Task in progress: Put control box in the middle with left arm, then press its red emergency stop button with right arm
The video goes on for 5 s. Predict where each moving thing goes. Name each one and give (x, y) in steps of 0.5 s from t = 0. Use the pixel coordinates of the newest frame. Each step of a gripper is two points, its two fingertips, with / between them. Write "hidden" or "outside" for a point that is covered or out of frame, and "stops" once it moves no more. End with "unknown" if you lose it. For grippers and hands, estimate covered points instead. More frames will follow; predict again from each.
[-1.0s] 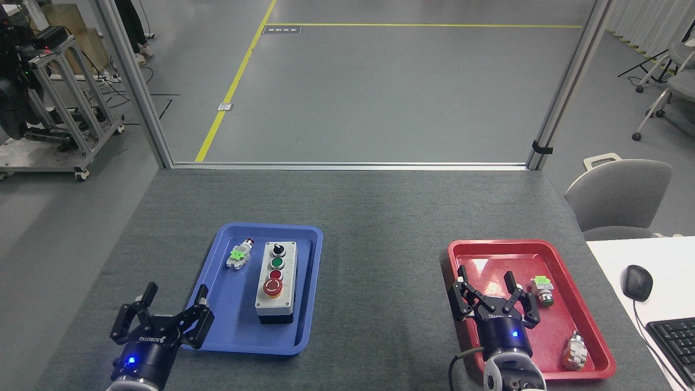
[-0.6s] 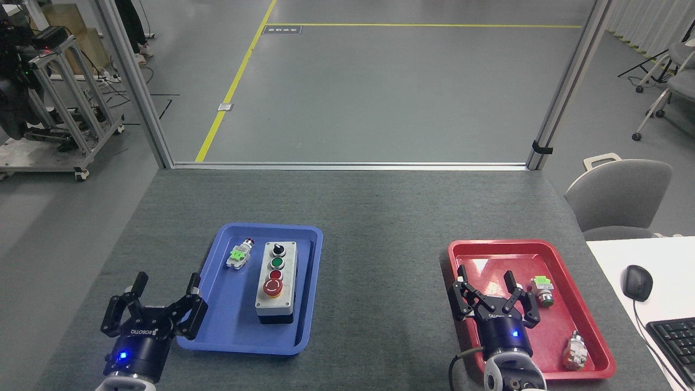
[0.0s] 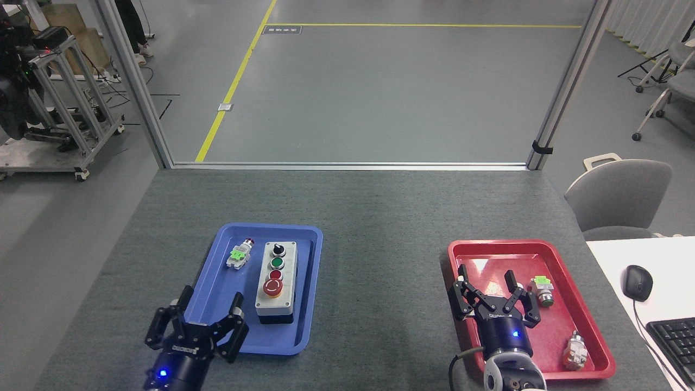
grey control box with buttons: (277, 281) (277, 281) (277, 281) (277, 280) (277, 278) (275, 273) (269, 254) (294, 238) (364, 270) (390, 311) (393, 315)
robot's left gripper: (188, 285)/(233, 290) (245, 312)/(288, 323) (257, 316)/(298, 324) (255, 306)/(295, 313) (256, 294)/(295, 300) (259, 277)/(285, 281) (264, 263)/(264, 263) (291, 242)/(291, 242) (366, 277)/(366, 277) (380, 316)/(393, 323) (368, 307)/(409, 328)

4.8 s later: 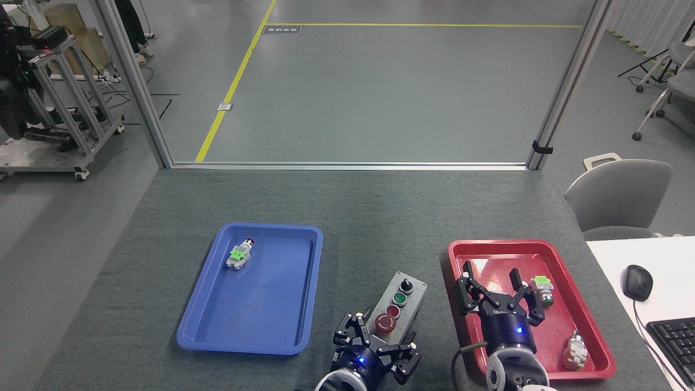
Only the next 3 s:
robot's left gripper: (372, 309)/(412, 329) (284, 316)/(324, 334) (165, 259)/(207, 262) (138, 252)/(181, 250) (125, 250)/(170, 242) (147, 267)/(189, 260) (181, 287)/(221, 279)
robot's right gripper: (511, 267)/(468, 262) (497, 250)/(490, 249) (414, 271)/(414, 271) (387, 304)/(387, 304) (382, 312)/(382, 312) (403, 306)/(372, 330) (498, 240)/(459, 244)

